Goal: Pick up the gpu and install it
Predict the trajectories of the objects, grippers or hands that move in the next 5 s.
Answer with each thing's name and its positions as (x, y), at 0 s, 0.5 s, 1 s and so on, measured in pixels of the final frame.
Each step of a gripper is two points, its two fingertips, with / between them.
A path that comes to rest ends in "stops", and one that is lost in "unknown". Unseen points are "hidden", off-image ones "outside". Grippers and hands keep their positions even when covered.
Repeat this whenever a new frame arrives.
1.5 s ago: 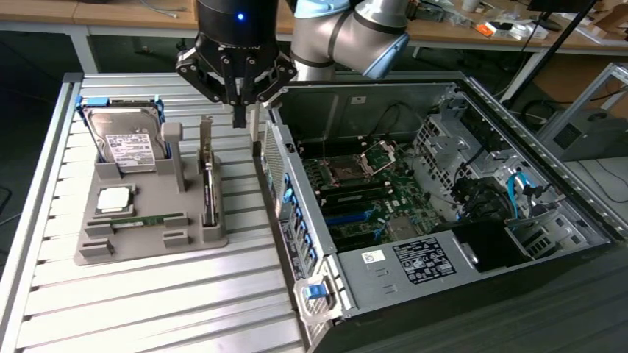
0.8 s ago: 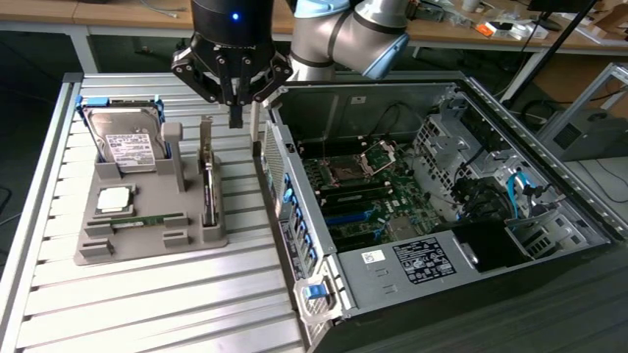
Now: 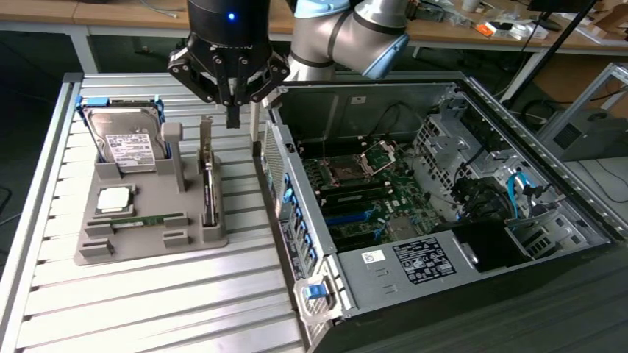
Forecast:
gripper: (233, 122)/(233, 122) (231, 122)/(231, 122) (230, 122)/(229, 122) (228, 122)/(228, 122) (227, 122)/(226, 122) (225, 122)/(225, 122) (223, 122)/(223, 122) (222, 122)/(221, 122) stops

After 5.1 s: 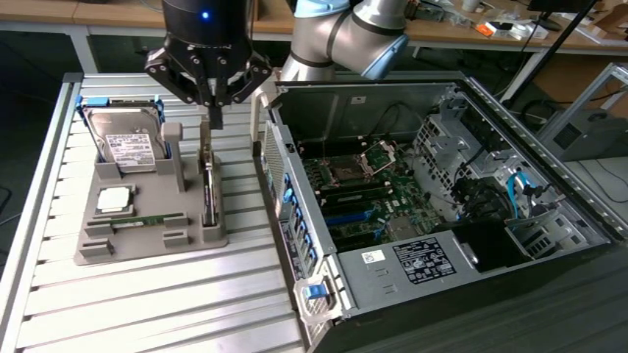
gripper: (216, 123)/(216, 123) (215, 123)/(214, 123) (212, 123)/(212, 123) (210, 123)/(210, 123) (208, 123)/(208, 123) (206, 123)/(206, 123) (205, 123)/(204, 123) (202, 124)/(201, 124) (197, 124)/(197, 124) stops

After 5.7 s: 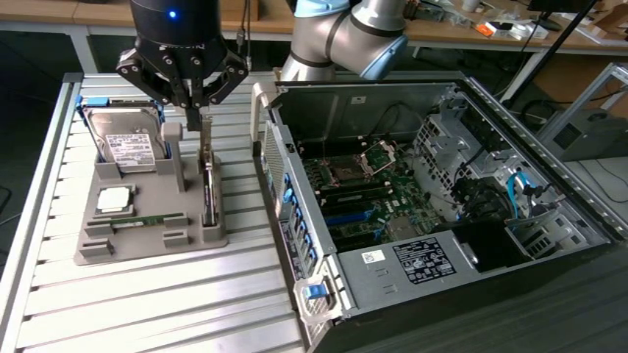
gripper: (195, 124)/(195, 124) (202, 124)/(188, 124) (211, 123)/(178, 124) (211, 123)/(178, 124) (211, 124)/(177, 124) (211, 126)/(177, 127) (211, 128)/(178, 129) (211, 130)/(178, 131) stops

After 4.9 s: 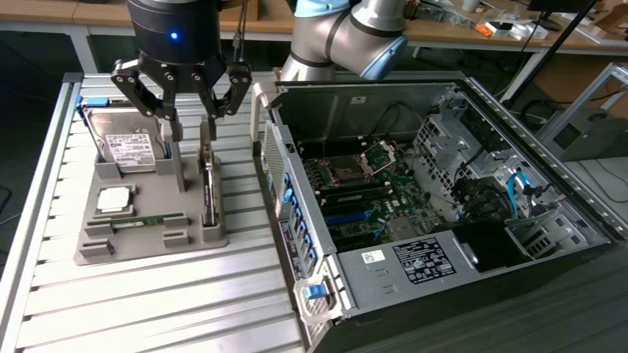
gripper: (211, 134)/(179, 134) (211, 135)/(179, 136) (211, 137)/(179, 138) (211, 138)/(180, 139) (211, 139)/(180, 140) (211, 140)/(180, 142) (212, 142)/(180, 143) (212, 143)/(180, 144) stops

